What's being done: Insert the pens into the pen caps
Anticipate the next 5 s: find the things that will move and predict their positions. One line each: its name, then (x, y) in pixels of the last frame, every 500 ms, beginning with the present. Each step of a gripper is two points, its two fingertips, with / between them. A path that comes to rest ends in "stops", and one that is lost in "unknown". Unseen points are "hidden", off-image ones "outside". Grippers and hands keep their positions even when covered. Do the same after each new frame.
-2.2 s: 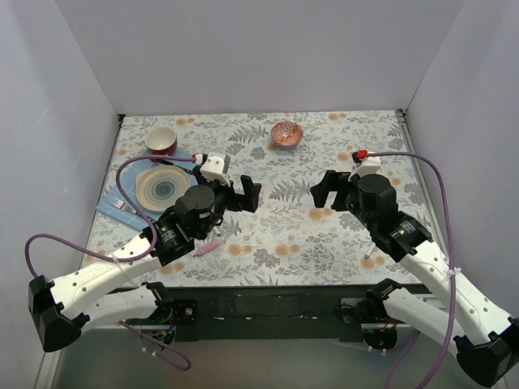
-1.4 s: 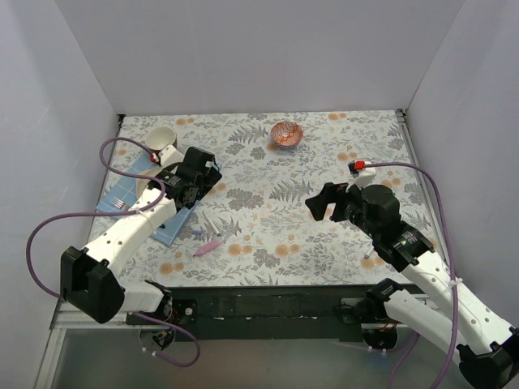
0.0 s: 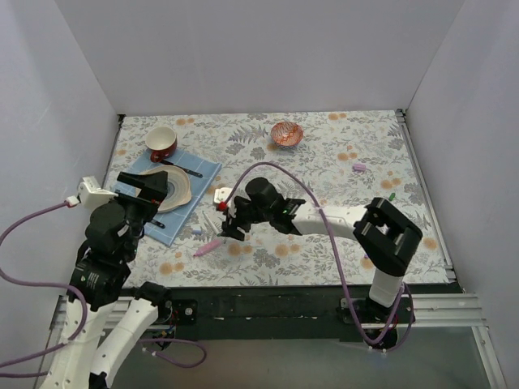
pink highlighter pen: (208, 248) (208, 248) (208, 248) (219, 248) (247, 247) (254, 246) (255, 246) (257, 240) (259, 229) (251, 220) (238, 211)
robot's left gripper: (149, 194)/(164, 170) (138, 195)/(153, 175) (131, 198)/(146, 178) (130, 199)/(145, 178) (139, 197)/(157, 177) (159, 197)/(181, 185) (177, 201)/(198, 189) (199, 214)/(212, 203) (215, 227)/(225, 217) (233, 227)/(243, 219) (237, 218)/(242, 214)
robot's right gripper: (221, 233)/(224, 214) (213, 247)/(208, 230) (211, 251)/(207, 237) (226, 257)/(226, 250) (257, 255)/(264, 247) (258, 252)/(266, 244) (264, 255)/(269, 249) (267, 253)/(271, 249) (267, 241)/(272, 238) (251, 227)/(257, 224) (243, 225)/(248, 223)

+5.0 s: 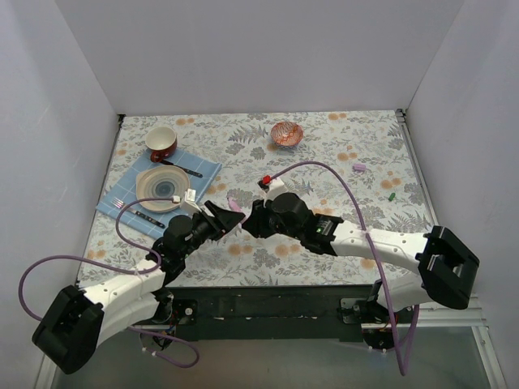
pink highlighter pen: (238, 211) (238, 214) (250, 233) (251, 232) (250, 227) (244, 206) (233, 179) (226, 186) stops
robot's left gripper: (236, 218)/(243, 213) (244, 219)/(246, 219) (255, 239)/(256, 240) (257, 236)/(257, 238) (258, 234)/(258, 237) (257, 219)/(258, 220) (236, 192)/(239, 194) (232, 197)/(236, 199) stops
robot's right gripper: (243, 225)/(248, 223) (244, 229)/(254, 221) (247, 219)/(253, 211) (248, 228)/(249, 227) (246, 219)/(246, 219) (253, 208)/(261, 201) (323, 155)/(338, 145) (355, 142)/(367, 145) (360, 158)/(373, 166) (360, 161)/(370, 170) (356, 167)/(365, 173)

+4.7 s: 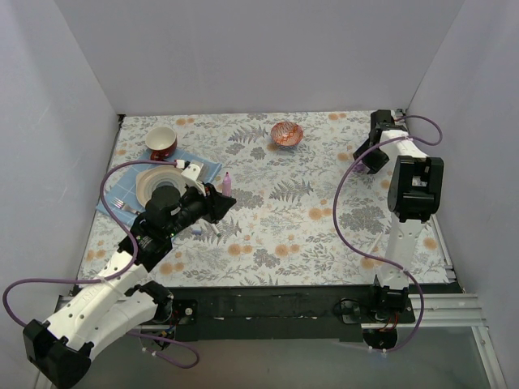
pink highlighter pen: (227, 187) (225, 186) (226, 186) (228, 186) (229, 186) (247, 197) (260, 205) (260, 205) (260, 206) (260, 208) (260, 215)
lilac highlighter cap: (359, 168) (359, 168) (359, 170) (358, 173) (358, 175) (311, 168) (276, 165) (270, 174) (265, 183) (261, 192) (263, 200)
robot's left gripper: (231, 197)/(235, 199) (230, 196)/(233, 198) (228, 195)/(232, 197) (229, 195)/(232, 197) (235, 197)/(238, 199) (261, 216)/(263, 218) (269, 219)/(269, 220) (270, 218)/(270, 220) (269, 217)/(270, 218) (267, 222)/(268, 224) (267, 229)/(267, 231)
robot's right gripper: (358, 164)/(368, 173) (356, 167)/(365, 172) (356, 167)/(370, 168) (357, 164)/(367, 163) (357, 174)/(357, 174) (304, 161)/(305, 161) (271, 156)/(271, 156) (258, 167)/(258, 167) (259, 172)/(259, 172) (260, 188)/(260, 188) (262, 198)/(262, 198)

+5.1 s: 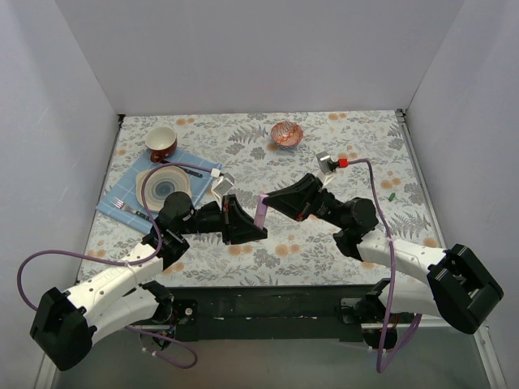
pink highlighter pen: (260, 216) (259, 218) (256, 218) (253, 211) (250, 200) (249, 197) (251, 202) (279, 212) (293, 233) (299, 231) (299, 231)
lilac highlighter cap: (263, 201) (262, 204) (260, 204) (257, 197) (252, 187) (250, 183) (252, 188) (278, 198) (290, 217) (297, 217) (297, 217)
robot's left gripper: (267, 229)/(267, 232) (266, 232)/(266, 235) (260, 230)/(260, 233) (256, 209)/(257, 211) (256, 209)/(257, 211) (257, 215)/(258, 216) (256, 215)/(258, 220) (232, 195)/(249, 205) (206, 189)/(229, 193) (199, 188)/(224, 189) (194, 189)/(219, 188)
robot's right gripper: (262, 199)/(262, 199) (262, 203)/(261, 203) (257, 203)/(257, 202) (259, 199)/(263, 192) (250, 207)/(258, 199) (244, 203)/(249, 196) (245, 199)/(246, 199) (281, 204)/(282, 204) (289, 225)/(290, 225) (292, 224)/(301, 223) (322, 210)/(333, 213)

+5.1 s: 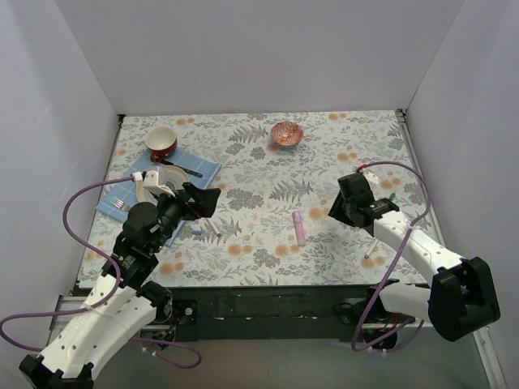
thin white pen: (373, 246) (373, 246) (373, 246) (373, 246) (368, 244) (356, 239) (324, 227) (288, 223) (272, 222) (256, 220) (241, 217)
robot's left gripper: (193, 189)/(219, 188) (192, 189)/(217, 188) (195, 189)/(220, 190) (195, 189)/(220, 190) (195, 190)/(219, 191) (210, 194)/(231, 194) (242, 198)/(255, 194) (257, 202)/(268, 199) (264, 206)/(274, 203) (272, 205)/(273, 205) (244, 194)/(254, 191)
robot's right gripper: (332, 212)/(342, 216) (383, 238)/(388, 243) (381, 244)/(386, 249) (378, 237)/(384, 243) (375, 241)/(375, 241) (359, 231)/(359, 231) (323, 222)/(323, 222) (287, 218)/(287, 218) (272, 215)/(272, 215) (266, 219)/(271, 217) (272, 224)/(277, 222)

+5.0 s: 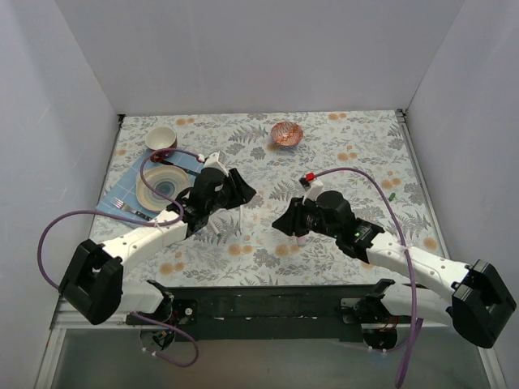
thin white pen: (241, 217) (238, 221) (238, 222) (248, 215) (256, 213) (260, 215) (260, 214) (265, 196) (269, 186) (269, 184) (266, 189)
robot's left gripper: (244, 194)/(254, 191) (232, 215)/(242, 214) (239, 220)/(243, 220) (245, 223)/(249, 224) (251, 216)/(254, 219) (255, 218)/(258, 221) (255, 217)/(257, 220) (241, 189)/(260, 189) (256, 185)/(271, 179) (258, 180)/(267, 179) (262, 178)/(263, 178)
robot's right gripper: (272, 224)/(277, 222) (279, 217)/(284, 215) (285, 217)/(290, 215) (290, 206)/(302, 202) (277, 212)/(282, 208) (260, 211)/(264, 208) (262, 210)/(262, 210) (271, 189)/(271, 189) (273, 174)/(273, 174) (274, 185)/(274, 185) (273, 193)/(276, 191)

